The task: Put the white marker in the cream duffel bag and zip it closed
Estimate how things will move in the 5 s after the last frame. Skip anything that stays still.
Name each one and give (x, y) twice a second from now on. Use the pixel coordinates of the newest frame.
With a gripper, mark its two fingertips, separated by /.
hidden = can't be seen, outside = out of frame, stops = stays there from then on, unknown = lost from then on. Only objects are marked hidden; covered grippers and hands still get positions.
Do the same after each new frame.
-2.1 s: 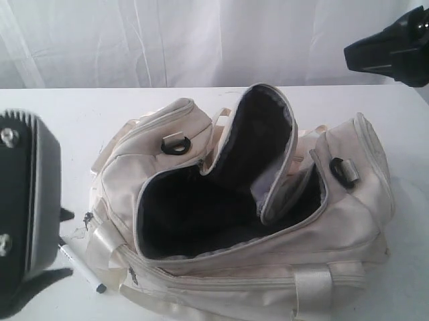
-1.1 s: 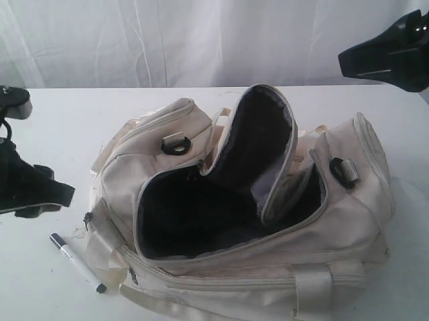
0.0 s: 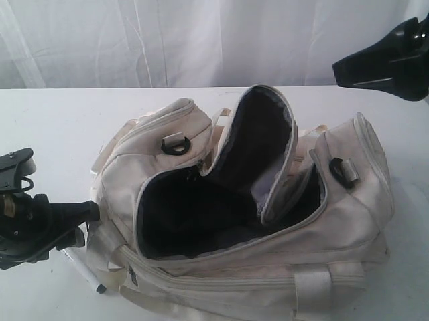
white marker: (78, 263) (78, 263) (78, 263) (78, 263) (63, 268) (41, 276) (93, 177) (167, 164) (224, 159) (240, 200) (247, 236)
robot's left gripper: (49, 202)/(81, 181) (57, 213)/(88, 191) (52, 212)/(83, 189) (60, 215)/(89, 191) (67, 220)/(96, 197) (55, 230)/(69, 221) (41, 78)/(54, 67) (147, 50)/(160, 42) (210, 59)/(225, 58) (216, 94)/(243, 96) (191, 60)/(224, 67)
robot's right gripper: (337, 71)/(371, 54) (336, 74)/(369, 57) (334, 73)/(366, 57) (334, 73)/(366, 57) (334, 73)/(366, 57) (331, 70)/(364, 55) (333, 64)/(366, 48) (333, 63)/(367, 47) (333, 64)/(366, 48) (333, 65)/(366, 49) (329, 90)/(360, 73)

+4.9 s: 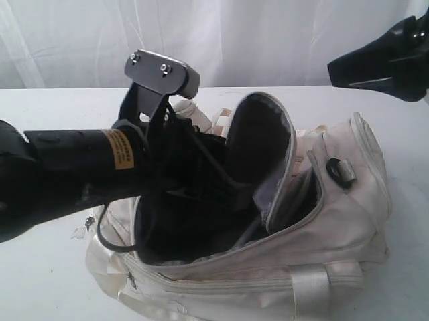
robot's left gripper: (203, 69)/(236, 74) (148, 39)/(179, 43) (104, 21)/(135, 21) (129, 46)/(158, 48) (126, 74)/(152, 76) (123, 72)/(146, 74) (106, 66)/(129, 66) (104, 70)/(128, 70) (105, 68)/(127, 66) (104, 58)/(126, 55) (100, 51)/(123, 47)
robot's right gripper: (332, 71)/(364, 55) (318, 98)/(346, 80) (294, 110)/(318, 95) (271, 123)/(296, 107) (266, 123)/(281, 112) (253, 154)/(253, 153) (244, 226)/(250, 213) (220, 171)/(240, 150) (162, 177)/(181, 163) (130, 210)/(149, 195) (152, 210)/(172, 198)

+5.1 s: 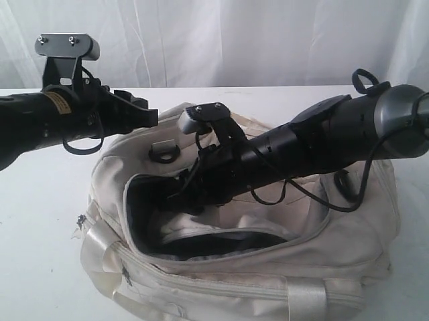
cream duffel bag: (240, 217) (240, 217) (240, 217) (240, 217) (240, 217) (240, 217) (240, 217) (240, 217) (240, 216) (235, 213) (229, 210)
robot's left gripper: (98, 46)/(121, 42) (91, 50)/(116, 51) (87, 66)/(113, 72) (119, 54)/(143, 68) (114, 54)/(140, 67) (130, 62)/(132, 64) (85, 38)/(122, 54) (111, 74)/(137, 83) (117, 67)/(124, 69) (84, 26)/(93, 27) (82, 30)/(90, 30)
robot's right gripper: (154, 207)/(173, 195) (163, 203)/(183, 192) (182, 189)/(203, 174) (148, 197)/(170, 185) (143, 202)/(166, 190) (133, 201)/(156, 190) (125, 210)/(146, 197) (127, 190)/(148, 177) (136, 195)/(157, 181) (122, 200)/(144, 187) (93, 208)/(116, 195)

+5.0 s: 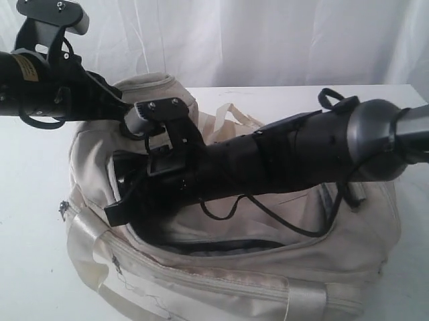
robot's right gripper: (93, 208)/(116, 195) (155, 177)/(175, 168) (159, 173)/(178, 165) (150, 202)/(174, 188) (164, 186)/(188, 174) (158, 184)/(180, 174) (145, 184)/(169, 175) (147, 186)/(171, 177) (160, 176)/(172, 173) (163, 165)/(166, 164) (161, 185)/(178, 178)

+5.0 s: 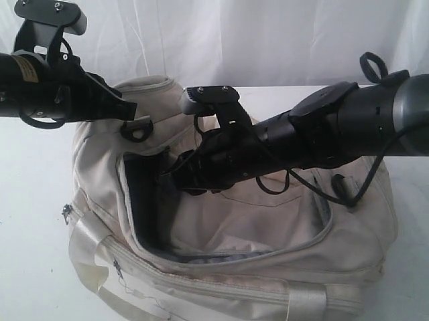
cream duffel bag: (229, 209) (229, 209) (229, 209) (229, 210) (230, 215) (231, 219) (229, 225) (221, 234) (218, 238) stops
robot's left gripper: (82, 33)/(90, 33) (82, 33)/(90, 33) (82, 33)/(90, 33) (82, 33)/(90, 33) (82, 35)/(90, 35) (81, 36)/(89, 37) (79, 35)/(88, 35) (58, 6)/(86, 3) (77, 27)/(116, 19) (87, 39)/(126, 34) (100, 49)/(138, 47)
robot's right gripper: (161, 185)/(178, 178) (157, 184)/(174, 177) (154, 183)/(168, 178) (149, 192)/(150, 192) (159, 173)/(160, 173) (137, 186)/(138, 186) (128, 165)/(129, 165) (134, 176)/(135, 176) stops

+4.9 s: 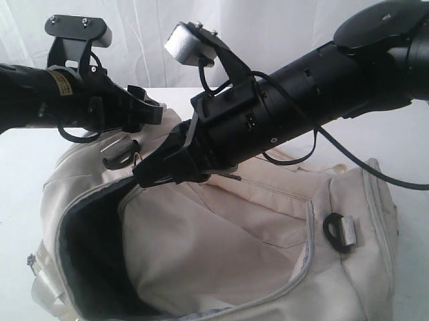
cream duffel bag: (217, 238) (218, 237) (222, 235) (224, 235) (228, 233) (229, 232) (228, 231) (224, 230) stops
robot's left gripper: (98, 46)/(135, 43) (115, 50)/(125, 49) (122, 43)/(130, 41) (126, 45)/(133, 43) (99, 40)/(107, 38) (95, 41)/(103, 39) (79, 42)/(87, 40) (65, 38)/(83, 35) (11, 26)/(49, 15) (27, 72)/(66, 55) (3, 103)/(39, 78)
robot's right gripper: (133, 179)/(134, 179) (133, 179)/(134, 179) (115, 193)/(115, 193) (89, 214)/(90, 213) (52, 273)/(53, 272) (86, 311)/(87, 310) outside (194, 296)/(195, 294) (187, 272)/(187, 271) (185, 266)/(186, 265) (185, 266)/(186, 265)

